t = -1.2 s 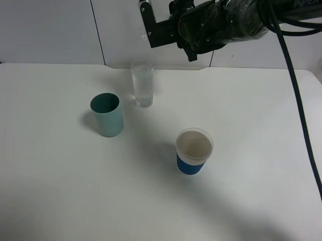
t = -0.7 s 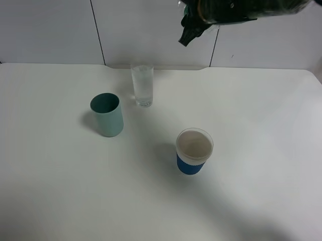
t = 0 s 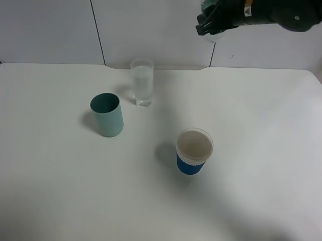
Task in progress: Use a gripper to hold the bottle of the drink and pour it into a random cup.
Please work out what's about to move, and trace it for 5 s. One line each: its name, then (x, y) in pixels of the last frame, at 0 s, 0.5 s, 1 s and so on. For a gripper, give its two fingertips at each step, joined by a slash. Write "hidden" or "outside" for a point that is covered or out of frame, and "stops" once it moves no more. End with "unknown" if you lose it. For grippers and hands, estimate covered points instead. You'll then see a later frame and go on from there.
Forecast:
clear plastic bottle with green label: (215, 8) (218, 37) (215, 62) (208, 82) stops
black robot gripper: (198, 32)/(198, 18) (203, 63)/(201, 49) (203, 88)/(199, 73) (198, 106)/(193, 91) (197, 106)/(192, 92) (199, 106)/(188, 91) (210, 84)/(197, 67) (221, 59)/(209, 41) (258, 34)/(246, 15) outside outside

